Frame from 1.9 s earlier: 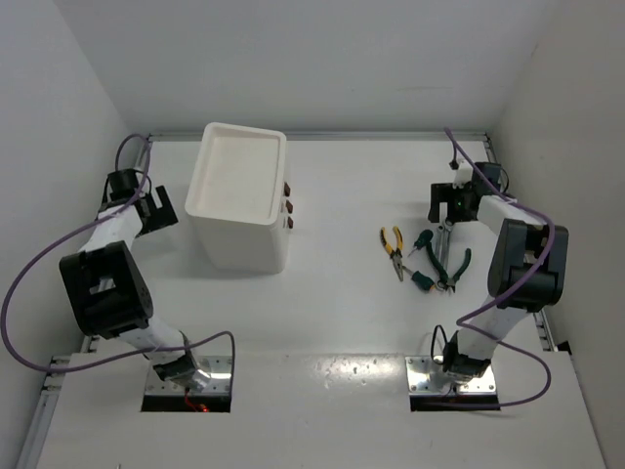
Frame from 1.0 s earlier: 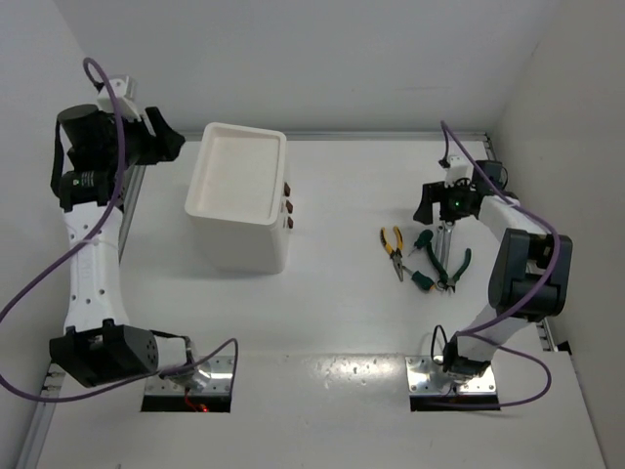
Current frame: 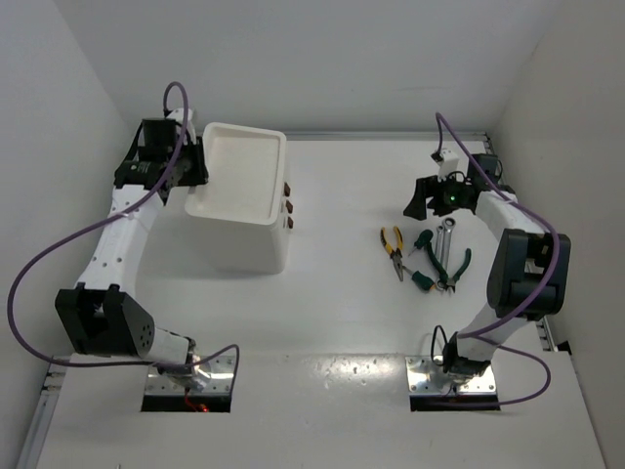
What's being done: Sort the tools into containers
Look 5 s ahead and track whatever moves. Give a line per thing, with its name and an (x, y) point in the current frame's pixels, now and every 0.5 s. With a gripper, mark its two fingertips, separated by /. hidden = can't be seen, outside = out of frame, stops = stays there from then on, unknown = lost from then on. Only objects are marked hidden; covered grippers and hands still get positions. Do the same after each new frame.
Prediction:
white three-drawer cabinet: (241, 198) (237, 193) (234, 180) (232, 181) (232, 182) (233, 182) (233, 182) (234, 182) (244, 180) (256, 181) (256, 181)
robot's left gripper: (197, 174)/(208, 173) (198, 166)/(202, 166) (193, 154)/(197, 154) (196, 154)/(200, 154) (196, 154)/(200, 154) (199, 154)/(203, 155) (200, 154)/(204, 155) (200, 154)/(204, 155) (203, 155)/(207, 155) stops
robot's right gripper: (405, 212)/(426, 206) (404, 213)/(425, 207) (388, 209)/(404, 200) (331, 170)/(336, 159) (290, 192)/(293, 178) (283, 183)/(288, 169) (275, 181)/(278, 167) (278, 177)/(278, 176) (318, 174)/(318, 173) (341, 184)/(344, 178) (375, 194)/(387, 181)

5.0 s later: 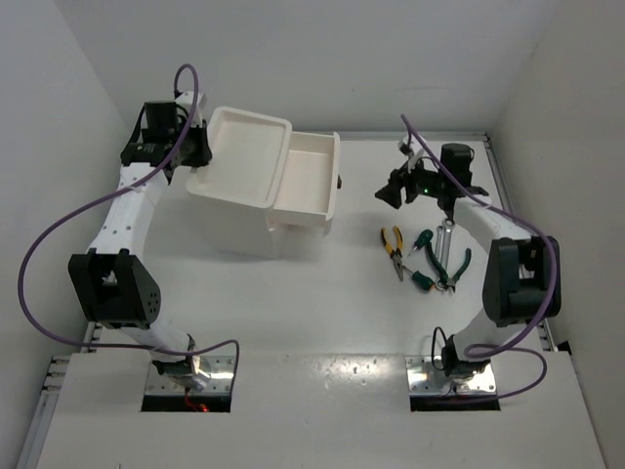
yellow-handled pliers: (394, 251) (394, 251) (394, 251) (398, 250) (394, 190) (341, 144) (313, 150) (316, 169) (317, 176) stops
robot's left gripper: (208, 155)/(212, 155) (201, 157)/(224, 158) (199, 158)/(223, 160) (194, 155)/(219, 156) (190, 152)/(218, 152) (190, 151)/(220, 151) (187, 150)/(217, 150) (187, 150)/(217, 150) (192, 152)/(210, 152) (204, 153)/(208, 153) (205, 153)/(210, 153)
robot's right gripper: (375, 194)/(387, 181) (393, 228)/(406, 223) (396, 237)/(407, 233) (398, 233)/(399, 233) (403, 171)/(405, 170) (350, 126)/(351, 126) (325, 134)/(327, 134) (310, 131)/(327, 137) (369, 149)/(370, 149) (356, 186)/(357, 185) (336, 182)/(337, 182)

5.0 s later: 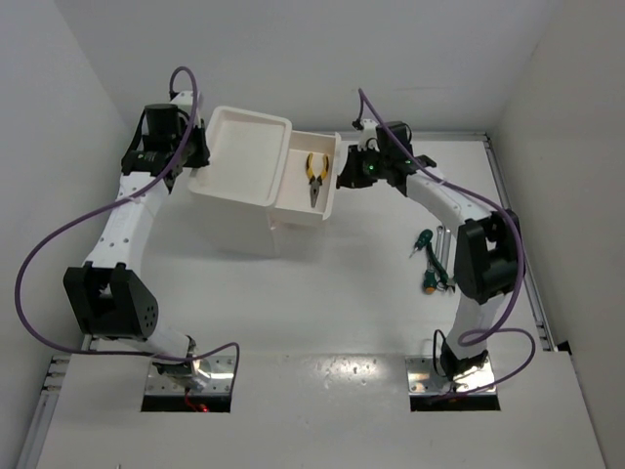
white three-drawer cabinet: (256, 180) (251, 178) (244, 179) (242, 179) (244, 179) (245, 179) (246, 179) (246, 179) (246, 179) (252, 180) (257, 180)
yellow-handled pliers: (316, 176) (306, 173) (280, 171) hidden hidden hidden hidden hidden hidden hidden hidden
robot's right gripper: (335, 182)/(337, 182) (326, 178)/(328, 178) (298, 169)/(299, 169) (284, 168)/(287, 167) (300, 178)/(310, 173) (307, 219)/(313, 210) (297, 202)/(300, 189) (291, 200)/(293, 189) (294, 192)/(294, 192) (325, 193)/(325, 192) (342, 196)/(342, 196)

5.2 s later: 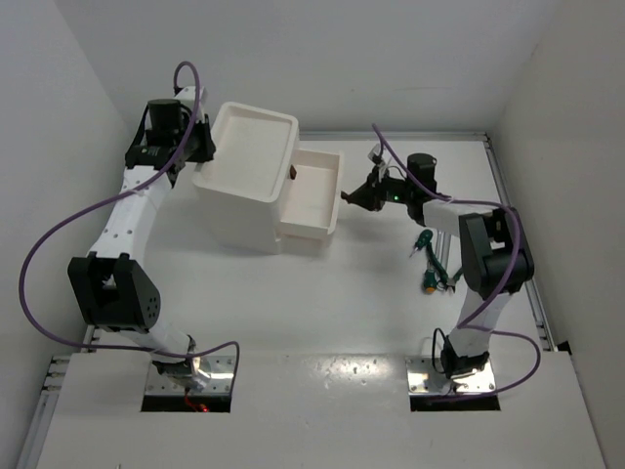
green stubby screwdriver with orange cap: (429, 279) (429, 279) (429, 279) (429, 279) (429, 279) (429, 279) (424, 274) (404, 242) (351, 172) (310, 188) (305, 196)
robot's left gripper: (209, 148)/(213, 148) (199, 153)/(223, 153) (195, 154)/(223, 155) (174, 154)/(210, 153) (170, 154)/(206, 152) (169, 154)/(205, 152) (169, 154)/(205, 152) (169, 154)/(206, 152) (169, 147)/(207, 146) stops
robot's right gripper: (348, 199)/(350, 196) (372, 205)/(381, 196) (417, 241)/(426, 234) (427, 282)/(439, 276) (425, 289)/(441, 286) (420, 283)/(436, 280) (423, 284)/(432, 282) (404, 238)/(413, 236) (337, 185)/(344, 182) (308, 180)/(322, 175) (391, 206)/(408, 202)

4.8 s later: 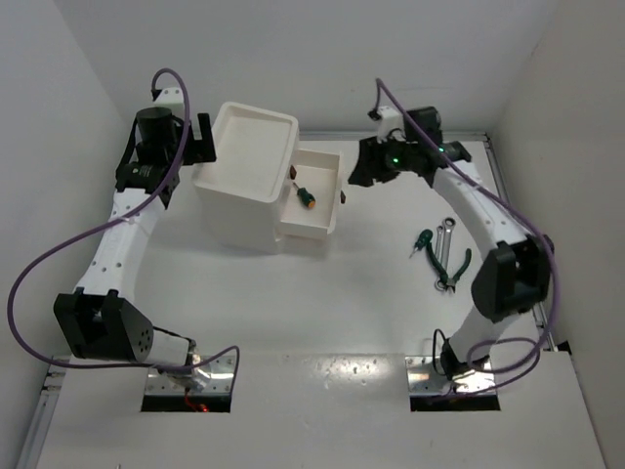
green stubby screwdriver with orange cap: (305, 196) (305, 196) (305, 196) (305, 196) (305, 196) (305, 196) (305, 196) (305, 196) (305, 196) (313, 191) (322, 183)
green stubby screwdriver: (422, 241) (422, 241) (422, 241) (422, 241) (421, 242) (409, 218) (372, 183) (327, 169) (318, 171) stops
robot's left gripper: (172, 144)/(209, 143) (170, 143)/(208, 142) (169, 144)/(207, 142) (168, 146)/(205, 145) (168, 147)/(206, 145) (169, 147)/(206, 145) (173, 150)/(210, 148) (180, 157)/(215, 155) (187, 154)/(213, 152) (209, 152)/(213, 152) (209, 152)/(213, 152)
robot's right gripper: (350, 180)/(364, 175) (411, 233)/(432, 234) (416, 237)/(437, 240) (418, 232)/(432, 235) (414, 237)/(431, 239) (411, 231)/(422, 233) (359, 159)/(368, 160) (324, 164)/(332, 163) (308, 174)/(322, 170) (366, 170)/(369, 170) (359, 211)/(359, 211)

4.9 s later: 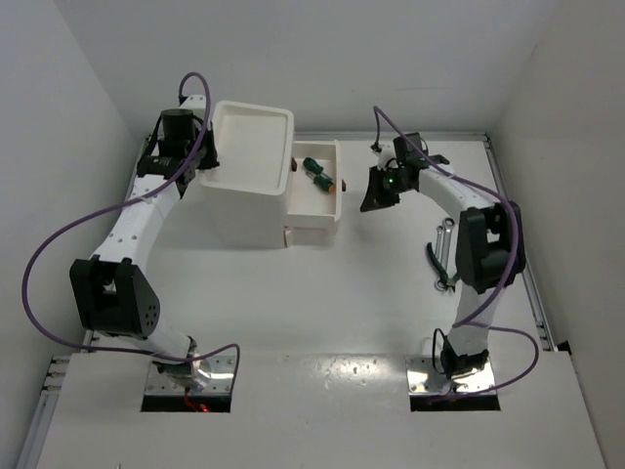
white three-drawer cabinet: (263, 177) (263, 177) (259, 177) (252, 177) (248, 177) (246, 175) (245, 174) (258, 182) stops
green stubby screwdriver with orange cap: (322, 183) (322, 183) (319, 183) (309, 185) (303, 186) (302, 182) (300, 181) hidden hidden hidden hidden
green stubby screwdriver: (314, 167) (314, 167) (311, 168) (302, 170) (298, 170) (295, 166) (294, 165) hidden hidden hidden hidden
robot's left gripper: (209, 152)/(213, 152) (208, 153)/(213, 153) (206, 153)/(211, 153) (200, 155)/(205, 155) (200, 156)/(205, 156) (200, 156)/(205, 156) (201, 154)/(206, 154) (226, 152)/(230, 154) (228, 153)/(232, 154) (224, 153)/(228, 153) (217, 156)/(221, 156)
robot's right gripper: (362, 209)/(362, 209) (351, 192)/(351, 192) (338, 185)/(339, 185) (321, 190)/(321, 190) (321, 187)/(322, 187) (319, 181)/(319, 181) (317, 180)/(317, 180) (306, 190)/(307, 187) (301, 197)/(309, 184) (325, 164)/(333, 159) (330, 211)/(339, 211)

